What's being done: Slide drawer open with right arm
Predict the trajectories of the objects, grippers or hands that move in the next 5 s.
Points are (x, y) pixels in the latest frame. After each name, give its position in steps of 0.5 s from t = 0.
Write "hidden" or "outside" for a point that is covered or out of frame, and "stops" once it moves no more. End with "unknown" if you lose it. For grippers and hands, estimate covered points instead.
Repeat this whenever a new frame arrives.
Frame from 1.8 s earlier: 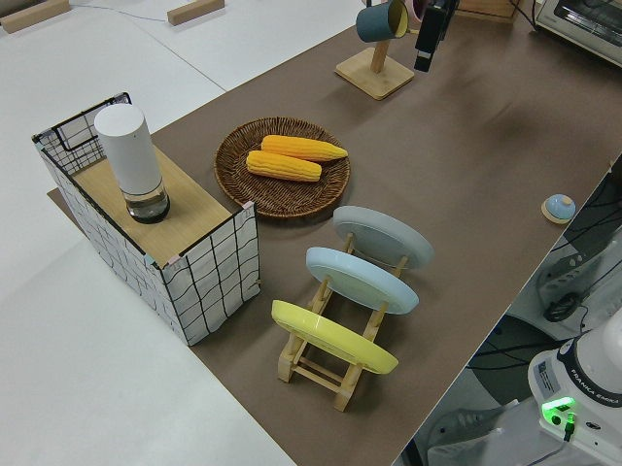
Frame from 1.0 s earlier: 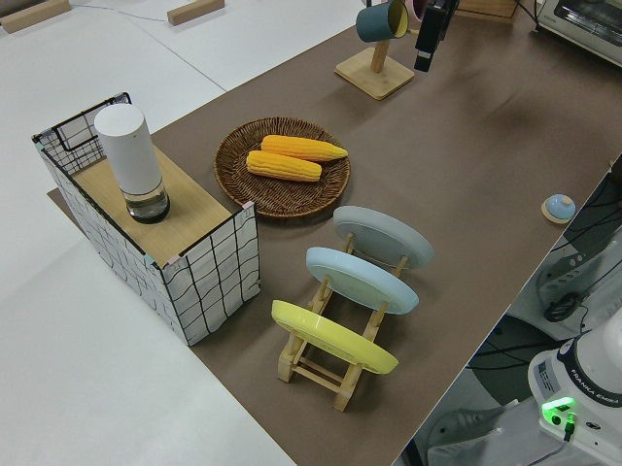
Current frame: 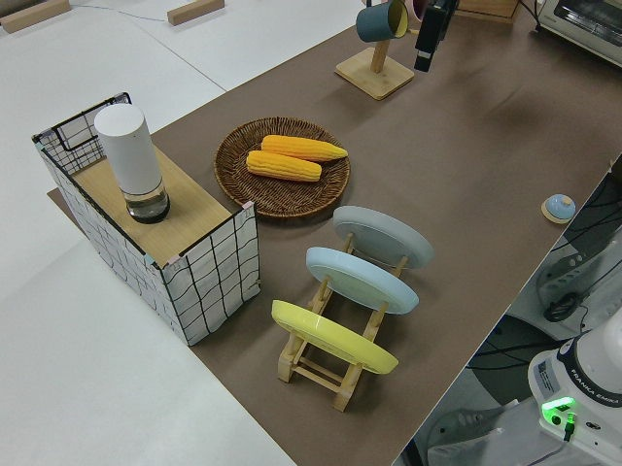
wooden drawer: hidden hidden hidden (489, 1) (490, 2) (491, 2) (493, 2) (496, 3) (499, 3) stops

